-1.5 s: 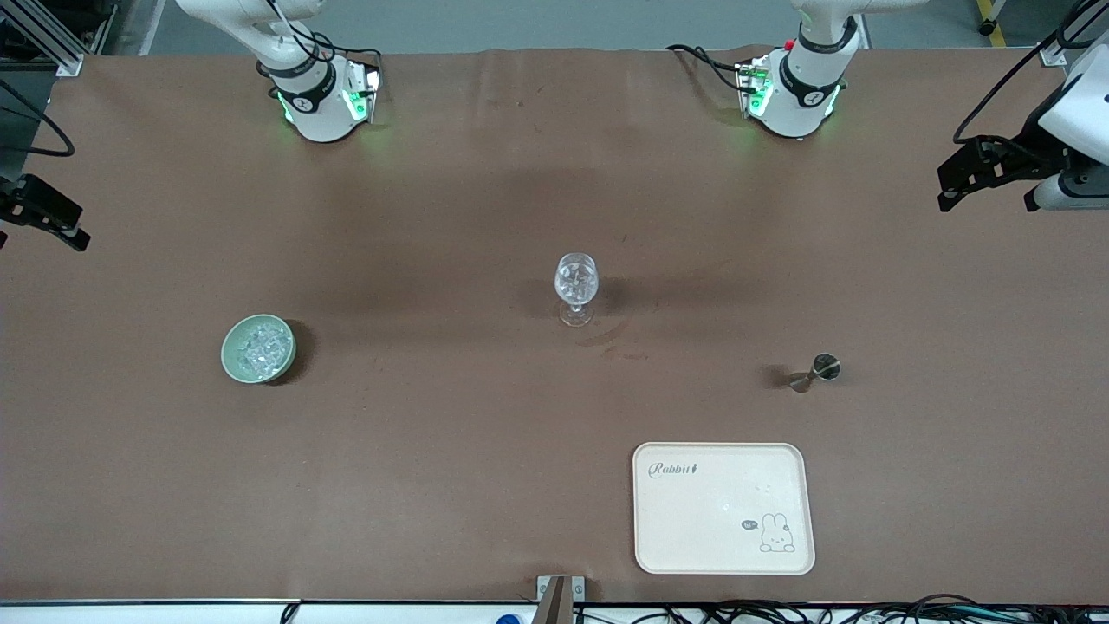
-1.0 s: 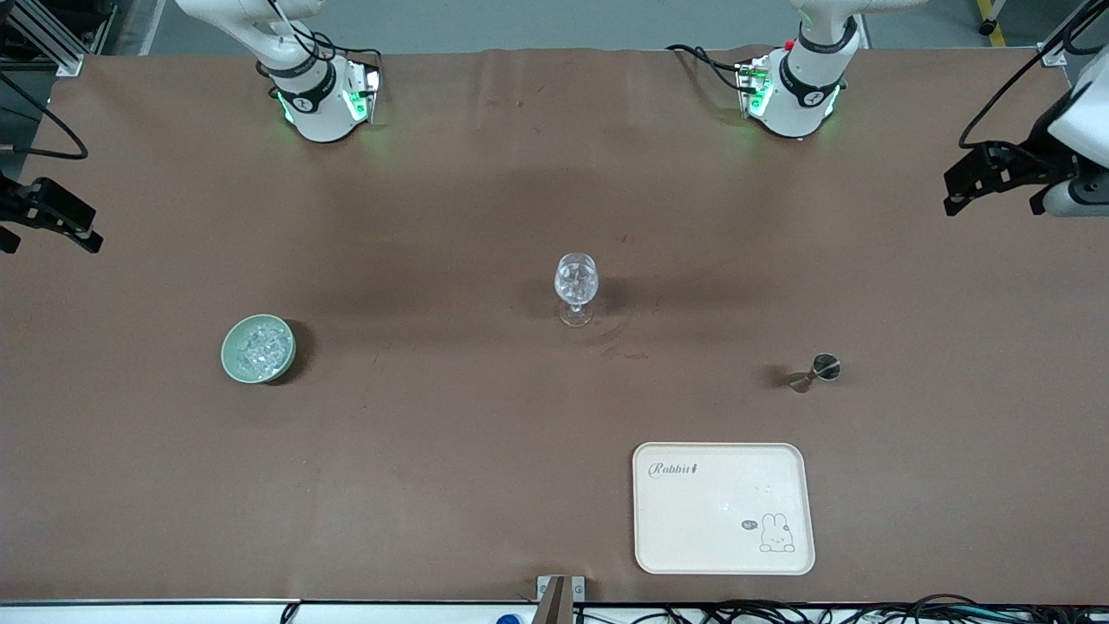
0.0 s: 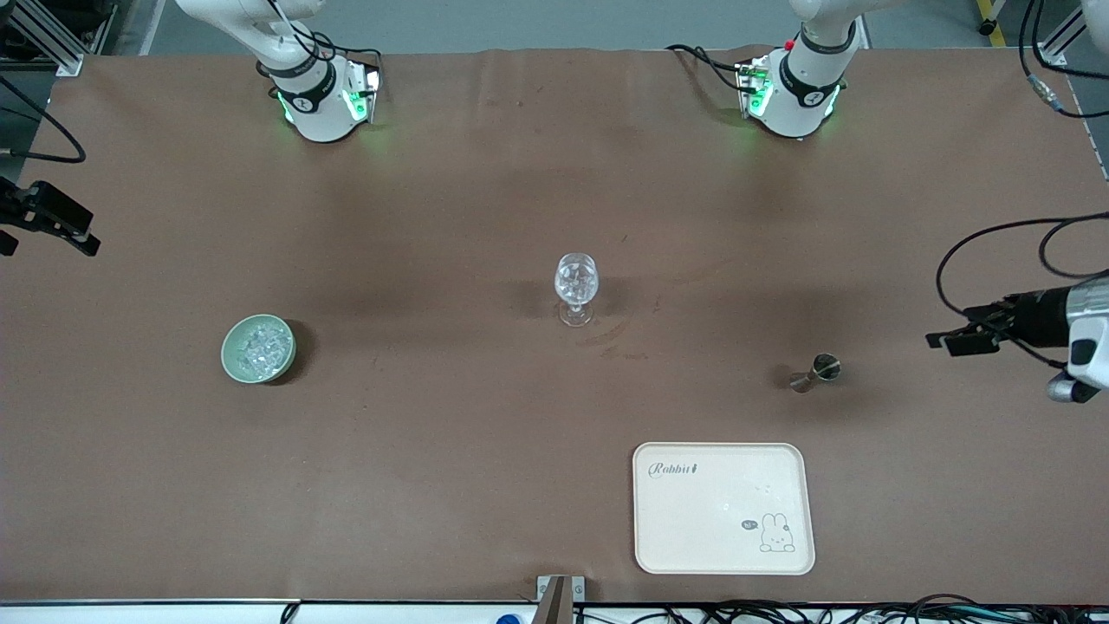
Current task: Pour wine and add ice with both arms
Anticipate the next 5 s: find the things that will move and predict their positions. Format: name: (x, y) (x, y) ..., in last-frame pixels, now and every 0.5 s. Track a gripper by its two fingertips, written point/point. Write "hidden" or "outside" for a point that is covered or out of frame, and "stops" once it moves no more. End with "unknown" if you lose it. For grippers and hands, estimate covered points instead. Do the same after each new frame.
metal jigger: (816, 373) (816, 373) (816, 373) (816, 373) (816, 373) (816, 373) (816, 373) (811, 374) (801, 376) (744, 341) (685, 304)
robot's left gripper: (929, 341)/(963, 316) (881, 372)/(897, 338) (854, 399)/(856, 357) (832, 409)/(828, 366) (814, 403)/(812, 365) (804, 393)/(803, 362) (801, 387)/(801, 366) (800, 383)/(800, 369) (790, 382)/(790, 371) (736, 356)/(738, 345) (678, 316)/(681, 304)
robot's right gripper: (17, 250)/(93, 250) (17, 250)/(93, 250) (16, 250)/(92, 251) (17, 250)/(93, 251) (25, 265)/(99, 266) (54, 315)/(122, 318) (90, 358)/(149, 362) (157, 360)/(201, 361) (196, 352)/(233, 354) (217, 359)/(248, 360) (230, 363)/(258, 364)

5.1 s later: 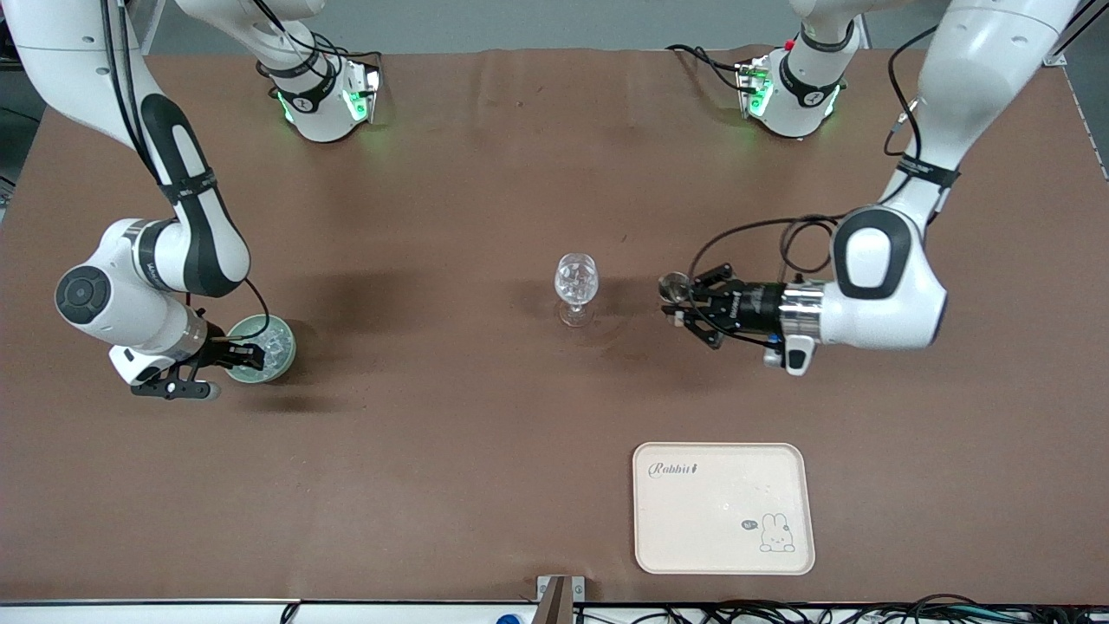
metal jigger: (671, 295) (642, 283) (614, 272) (597, 266) (589, 265) (598, 276) (611, 290) (681, 362) (763, 444) (783, 471) (773, 477)
clear ice cube: (258, 354) (258, 354) (258, 354) (249, 355) (231, 357) (211, 356) (191, 354) (166, 347) (152, 325) (168, 310) (198, 310)
robot's left gripper: (662, 307)/(665, 295) (626, 285)/(628, 274) (617, 280)/(619, 269) (614, 281)/(616, 269) (612, 278)/(613, 267) (612, 280)/(614, 269) (602, 287)/(604, 275) (687, 380)/(686, 366) (765, 463)/(760, 450) (775, 488)/(769, 476) (764, 490)/(758, 479)
robot's right gripper: (230, 363)/(258, 364) (228, 358)/(255, 359) (245, 346)/(270, 346) (250, 347)/(263, 347) (230, 348)/(242, 348) (203, 345)/(216, 346) (184, 339)/(198, 340) (166, 348)/(181, 348) (135, 299)/(152, 299) (156, 299)/(173, 300) (192, 297)/(209, 296)

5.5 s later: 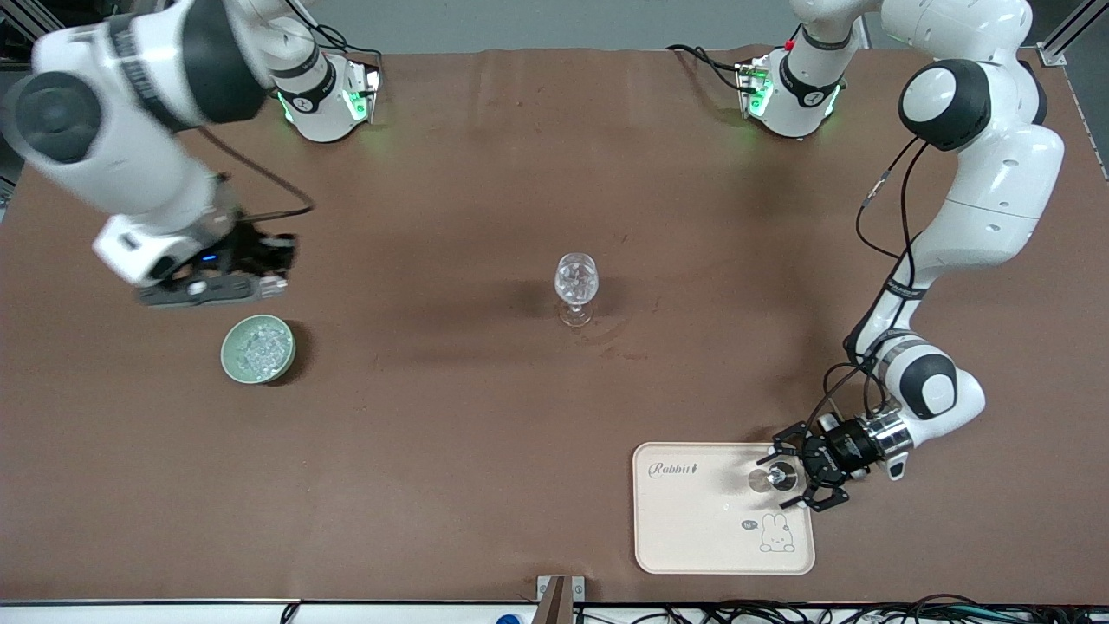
clear ice cube: (272, 286) (425, 236) hidden hidden hidden hidden hidden hidden (577, 283) stops
robot's left gripper: (780, 506)/(759, 468) (836, 477)/(822, 425) (872, 425)/(883, 375) (850, 359)/(897, 322) (903, 297)/(977, 280) (923, 227)/(999, 221) (923, 184)/(998, 181) (923, 181)/(999, 178) (924, 186)/(1000, 183) (933, 192)/(1009, 189) (935, 194)/(1012, 190)
robot's right gripper: (266, 274)/(283, 272) (422, 220)/(438, 218) (518, 199)/(532, 197) (562, 207)/(576, 206) (573, 242)/(588, 242) (574, 246)/(588, 245) (561, 247)/(600, 246) (484, 286)/(540, 290) (240, 315)/(306, 323) (85, 293)/(155, 303) (48, 269)/(119, 277)

